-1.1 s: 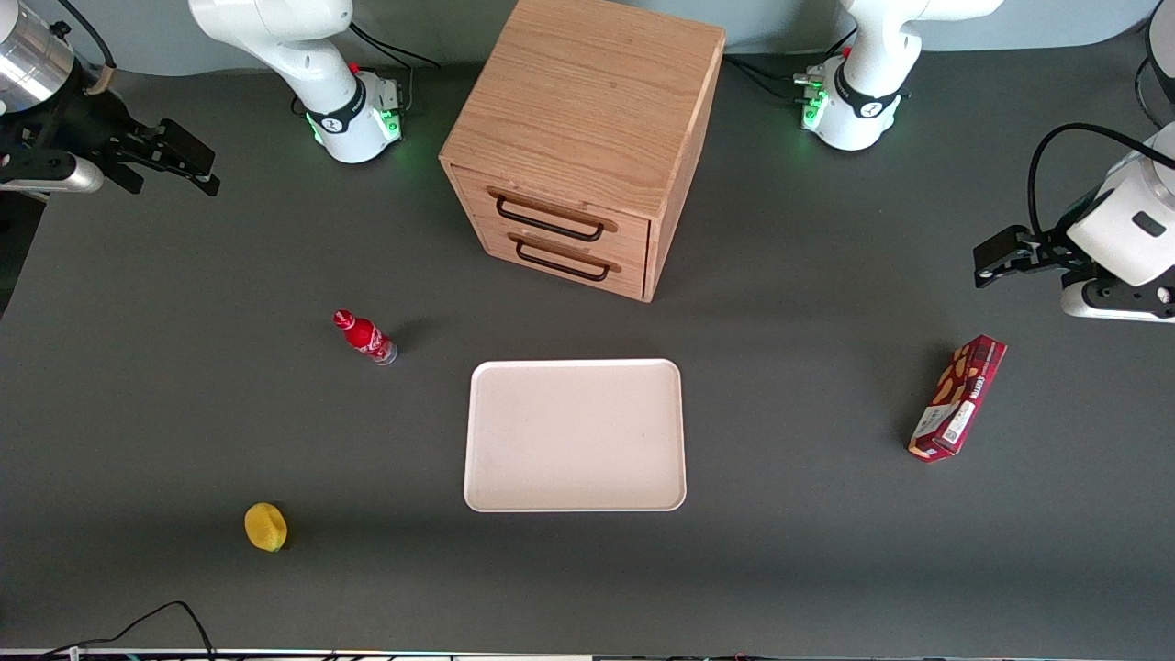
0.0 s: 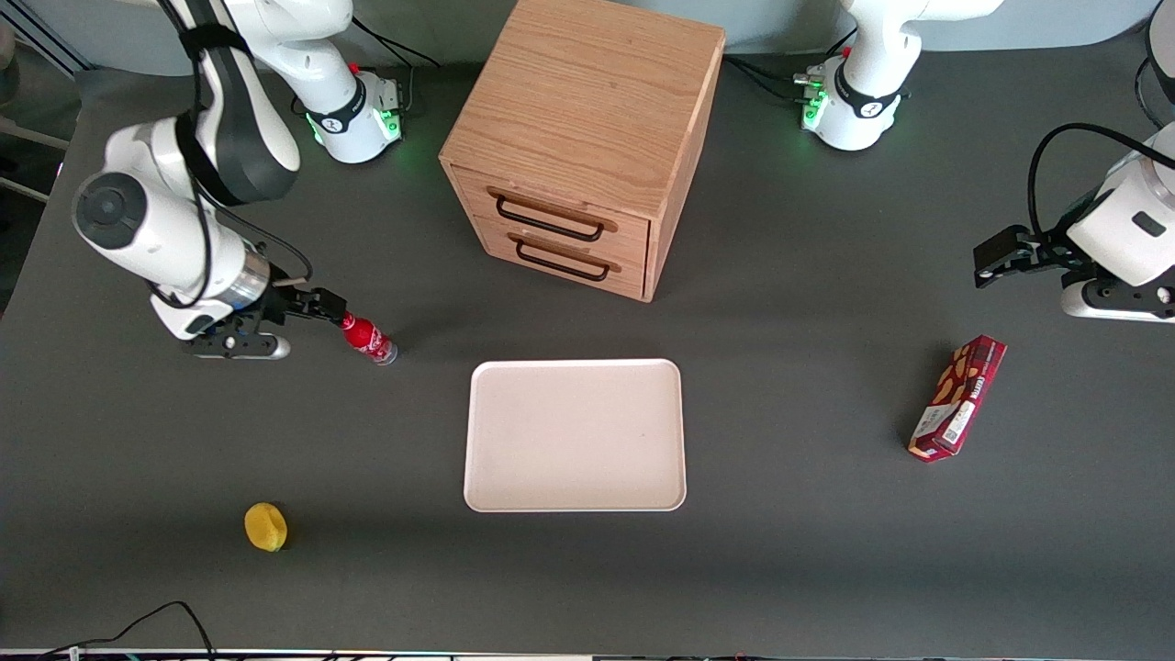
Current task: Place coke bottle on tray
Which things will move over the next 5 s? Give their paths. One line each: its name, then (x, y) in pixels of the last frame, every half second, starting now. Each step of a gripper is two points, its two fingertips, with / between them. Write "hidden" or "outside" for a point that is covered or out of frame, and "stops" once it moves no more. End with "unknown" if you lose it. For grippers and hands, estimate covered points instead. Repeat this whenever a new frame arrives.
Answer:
red coke bottle: (367, 338) (367, 338) (367, 338) (384, 355) (422, 394) (460, 434) (480, 457) (486, 470) stops
left gripper: (341, 323)/(343, 303) (360, 334)/(371, 311) (358, 330)/(369, 310) (367, 345)/(379, 327) (409, 388)/(422, 369) (451, 431)/(465, 411) (469, 459)/(491, 437) (472, 477)/(505, 453) (388, 377)/(411, 357) (302, 275)/(315, 258) (228, 185)/(231, 173)

